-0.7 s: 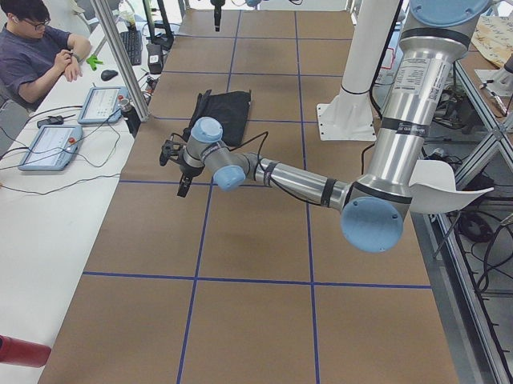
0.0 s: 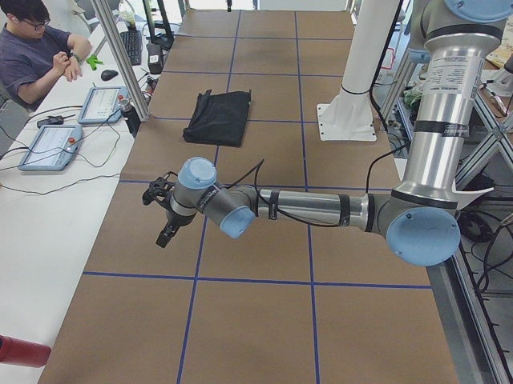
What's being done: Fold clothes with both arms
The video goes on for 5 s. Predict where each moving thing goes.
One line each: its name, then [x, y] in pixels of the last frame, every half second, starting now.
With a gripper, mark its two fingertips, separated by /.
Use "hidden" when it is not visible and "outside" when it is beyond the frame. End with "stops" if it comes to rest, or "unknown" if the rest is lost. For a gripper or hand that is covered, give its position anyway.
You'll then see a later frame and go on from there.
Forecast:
robot's left gripper: [164, 242]/[180, 221] [156, 262]/[178, 242] [161, 274]/[182, 252] [178, 283]/[196, 258] [207, 281]/[220, 255] [220, 283]/[232, 256] [218, 283]/[230, 255] [218, 283]/[229, 256] [217, 283]/[228, 256] [215, 285]/[223, 257] [215, 286]/[222, 258]
robot's right gripper: [231, 11]/[229, 2] [238, 5]/outside [244, 8]/[243, 0] [252, 9]/[251, 2] [256, 10]/[255, 4] [260, 10]/[260, 4] [263, 7]/[262, 1] [264, 6]/[263, 0] [263, 4]/outside stops

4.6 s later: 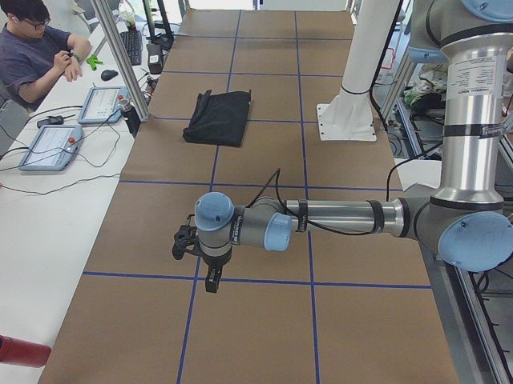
robot's left gripper: [215, 286]/[222, 258] [215, 287]/[222, 258] [215, 287]/[222, 259] [214, 287]/[222, 258] [214, 287]/[221, 259] [209, 282]/[218, 254] [204, 276]/[213, 249] stops

